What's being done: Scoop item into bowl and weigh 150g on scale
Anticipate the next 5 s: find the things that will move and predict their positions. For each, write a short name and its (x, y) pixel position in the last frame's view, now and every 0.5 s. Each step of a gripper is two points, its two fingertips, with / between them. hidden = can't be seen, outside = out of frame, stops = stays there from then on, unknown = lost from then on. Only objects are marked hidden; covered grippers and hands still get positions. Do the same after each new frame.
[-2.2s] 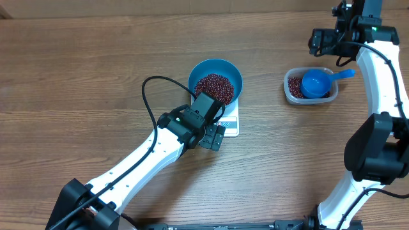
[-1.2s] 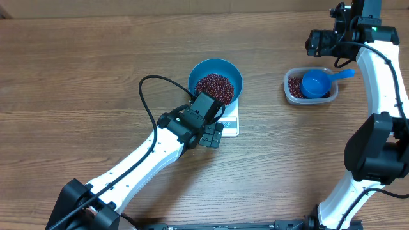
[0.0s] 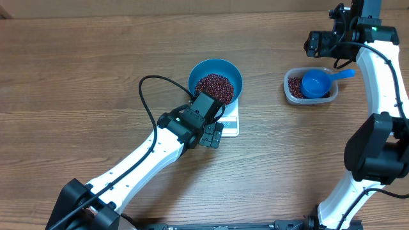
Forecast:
robot's right gripper: (306, 47)/(336, 49) (306, 47)/(336, 49) (306, 47)/(336, 49) (306, 47)/(336, 49) (305, 30)/(339, 28) (332, 14)/(379, 9) (343, 48)/(396, 41) (311, 75)/(351, 68) (289, 109)/(322, 101) (284, 127)/(314, 120) (290, 131)/(322, 127)

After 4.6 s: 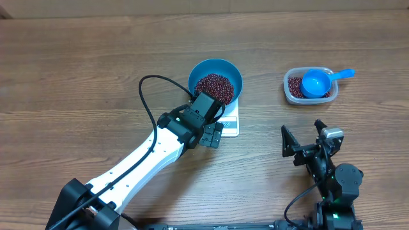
robot's left gripper: (183, 125)/(214, 133) (184, 125)/(214, 132) (184, 125)/(214, 132) (184, 125)/(214, 132) (184, 125)/(214, 132) (184, 125)/(214, 133) (176, 112)/(210, 120) (147, 104)/(180, 104) (141, 120)/(172, 121) (126, 133)/(154, 129) (112, 137)/(144, 133)
robot's right gripper: (284, 128)/(315, 122) (291, 131)/(325, 125) stops

